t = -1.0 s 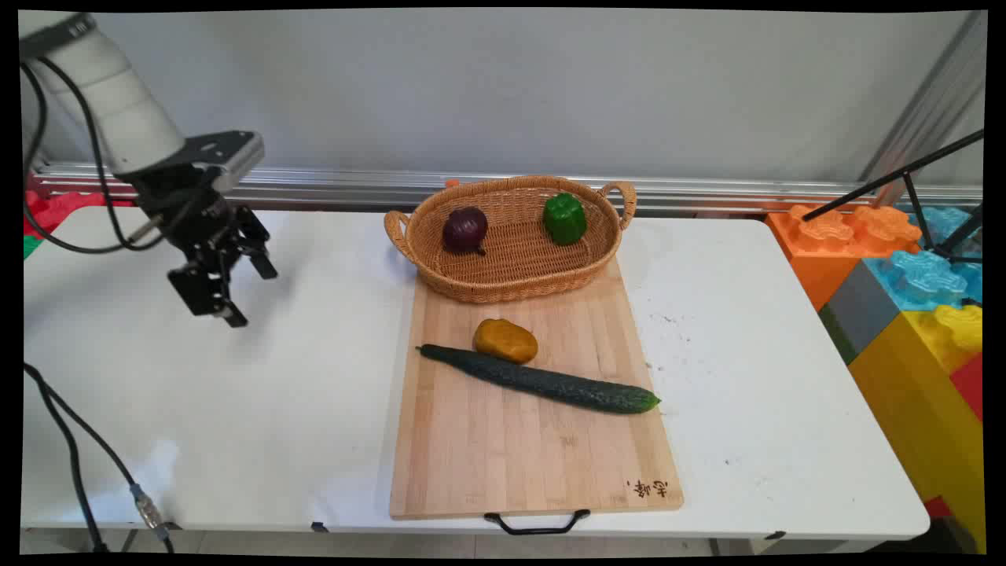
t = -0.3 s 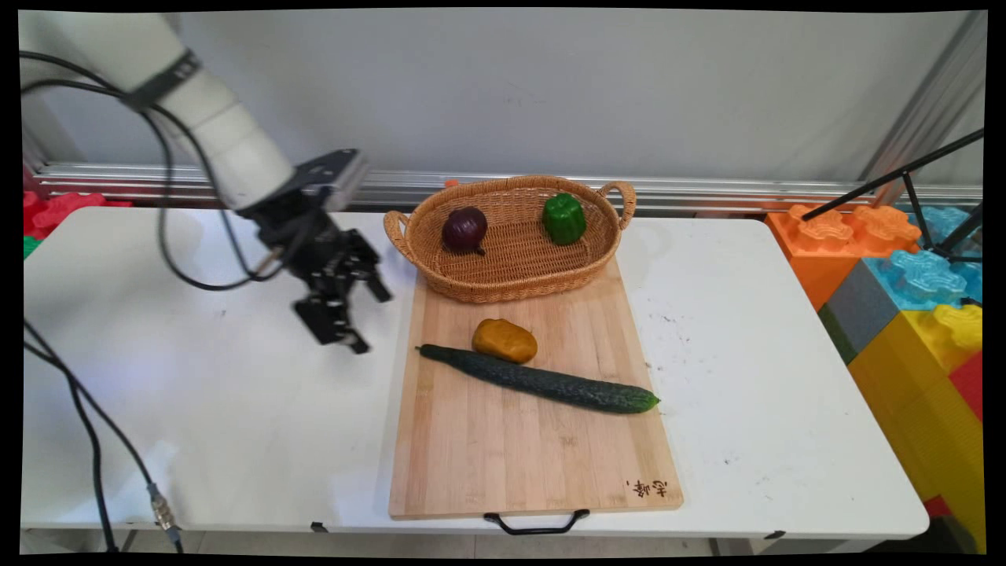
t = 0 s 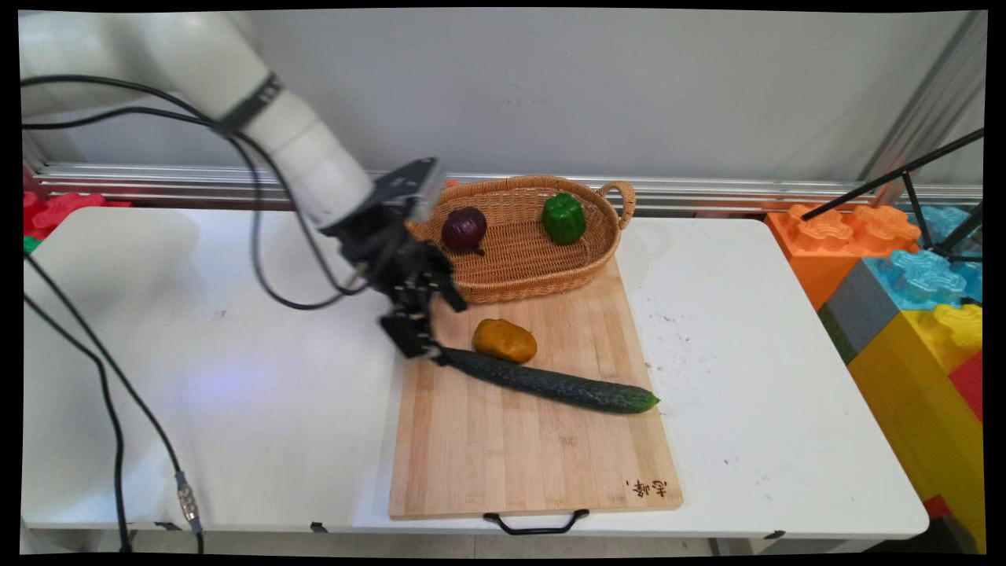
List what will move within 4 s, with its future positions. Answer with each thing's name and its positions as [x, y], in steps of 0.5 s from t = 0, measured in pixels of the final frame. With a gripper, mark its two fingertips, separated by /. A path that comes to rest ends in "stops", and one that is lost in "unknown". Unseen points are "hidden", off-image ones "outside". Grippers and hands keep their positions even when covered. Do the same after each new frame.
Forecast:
dark green cucumber: [542, 384] [542, 384] [542, 384] [540, 380] [542, 360] [550, 318] [558, 275] [567, 238] [566, 229]
black robot gripper: [440, 362]/[461, 308] [520, 394]/[531, 339] [566, 415]/[572, 362] [581, 408]/[585, 370] [593, 385]/[596, 357] [604, 339]/[604, 310] [614, 292]/[613, 263] [624, 250]/[620, 221] [620, 238]/[616, 211]

